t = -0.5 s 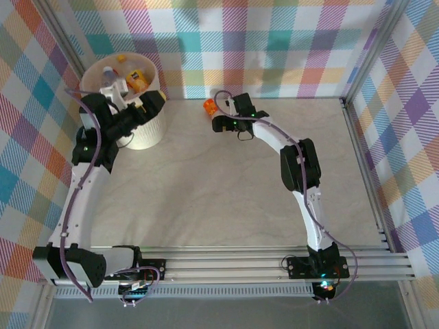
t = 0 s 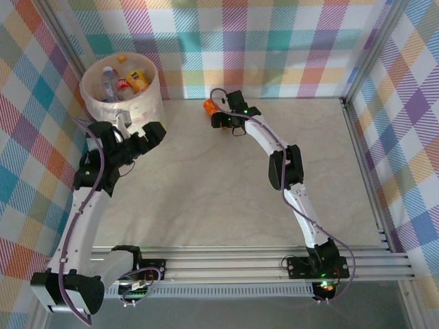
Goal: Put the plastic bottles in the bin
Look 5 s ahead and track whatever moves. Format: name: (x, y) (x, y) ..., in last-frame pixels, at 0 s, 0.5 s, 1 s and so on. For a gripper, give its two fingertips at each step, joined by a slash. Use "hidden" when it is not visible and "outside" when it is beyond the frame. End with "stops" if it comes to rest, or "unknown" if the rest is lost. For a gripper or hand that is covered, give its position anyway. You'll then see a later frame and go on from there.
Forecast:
orange-label plastic bottle: (214, 113) (215, 116) (215, 119) (210, 130) (204, 144) (199, 155) (193, 155) (143, 115) (115, 87) (116, 80) (124, 83)
robot's left gripper: (148, 139)/(164, 128) (145, 146)/(163, 135) (146, 150)/(163, 139) (159, 163)/(172, 150) (186, 164)/(196, 149) (191, 152)/(202, 139) (191, 148)/(198, 140) (130, 101)/(142, 91) (77, 65)/(90, 54) (93, 60)/(106, 52) (97, 61)/(116, 50)
robot's right gripper: (215, 122)/(231, 120) (218, 122)/(227, 122) (217, 126)/(224, 125) (221, 146)/(228, 145) (216, 162)/(222, 160) (208, 168)/(213, 166) (204, 172)/(212, 169) (202, 171)/(215, 160) (208, 168)/(224, 158) (214, 171)/(232, 162) (216, 170)/(234, 162)

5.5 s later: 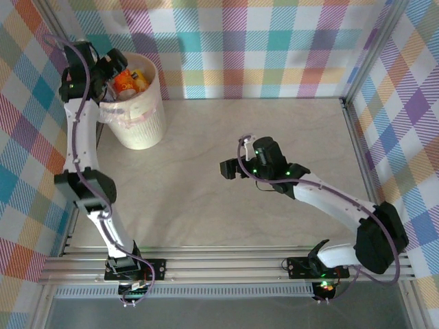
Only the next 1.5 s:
robot's left gripper: (96, 74)/(117, 58) (90, 109)/(113, 94) (94, 174)/(114, 156) (105, 192)/(124, 175)
robot's right gripper: (222, 164)/(243, 158) (263, 150)/(287, 147) (299, 160)/(325, 164) (293, 160)/(317, 162)

